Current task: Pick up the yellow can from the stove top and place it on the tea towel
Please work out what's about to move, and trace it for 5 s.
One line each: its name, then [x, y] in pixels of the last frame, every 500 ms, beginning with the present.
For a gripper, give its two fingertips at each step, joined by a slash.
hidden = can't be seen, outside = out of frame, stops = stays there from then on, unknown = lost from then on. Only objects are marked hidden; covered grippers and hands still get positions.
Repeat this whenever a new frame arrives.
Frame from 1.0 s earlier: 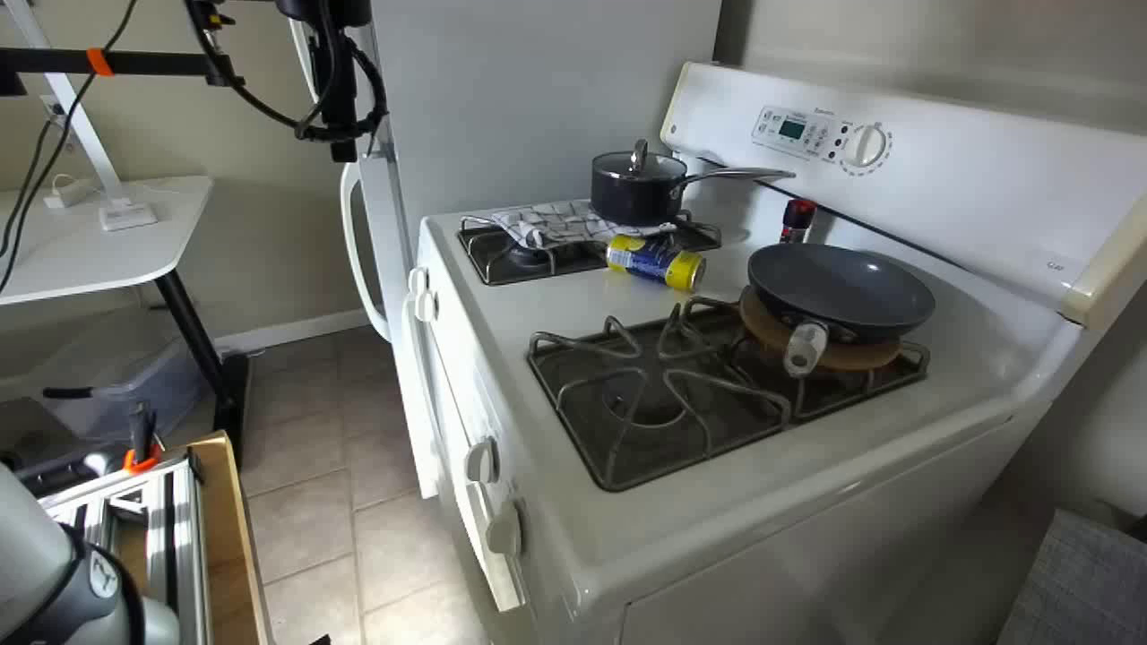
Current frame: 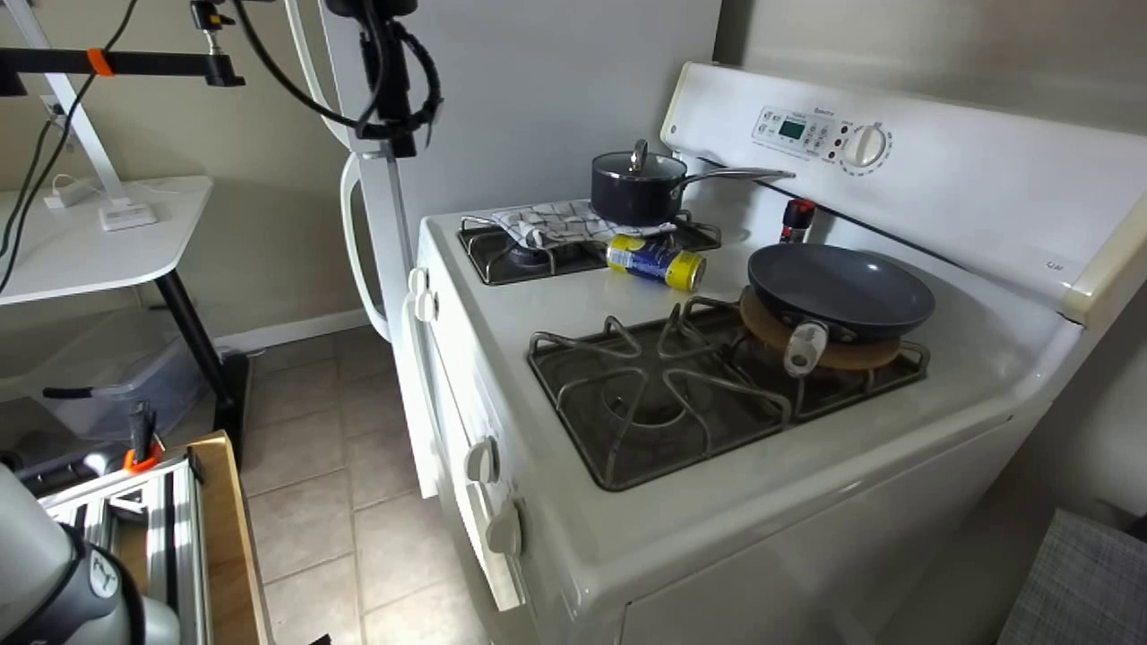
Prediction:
gripper: [410, 157]/[404, 124] [554, 168]/[557, 132] [583, 178]/[592, 141] [603, 180]/[628, 144] [649, 220]/[667, 189] [659, 225]/[675, 195] [664, 245]/[682, 212] [639, 272]/[656, 243] [640, 292]/[658, 264] [648, 285]/[659, 267] [650, 275]/[661, 257]

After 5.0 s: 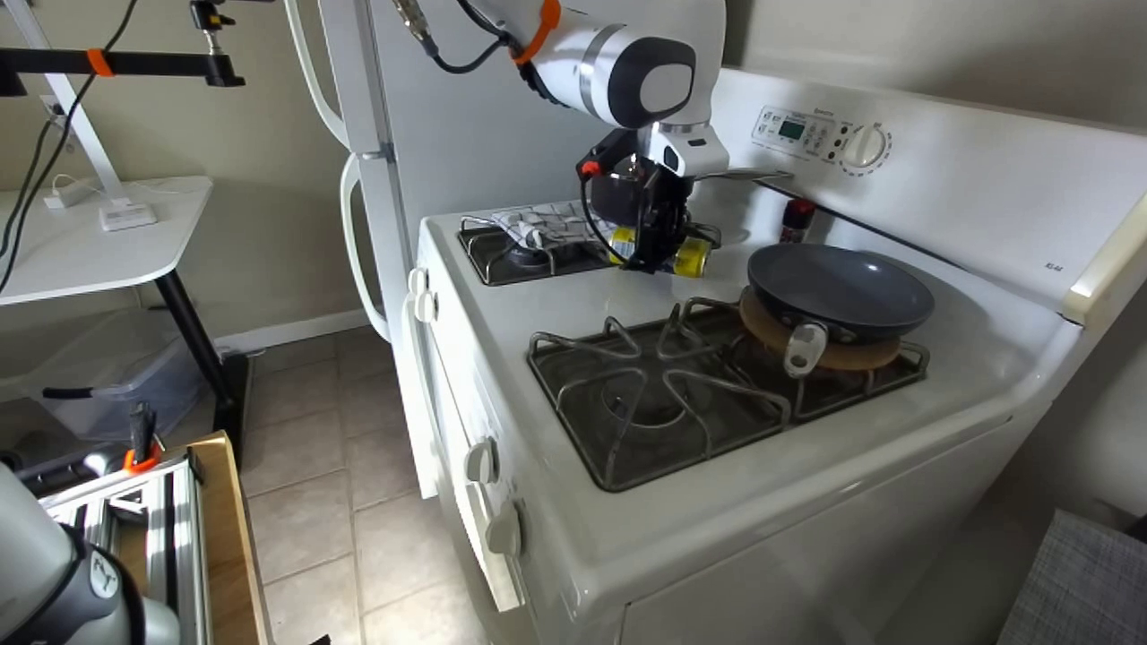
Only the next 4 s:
yellow and blue can: [660, 251] [623, 226] [612, 227] [583, 213] [556, 193] [545, 187] [545, 204] stops
gripper: [650, 275]/[661, 257] [614, 252]/[628, 235] [598, 251]/[613, 234] [577, 245]/[595, 230] [536, 210]/[562, 198] [537, 198]/[562, 186] [535, 218]/[559, 208] [531, 221]/[566, 207] [534, 195]/[573, 179]

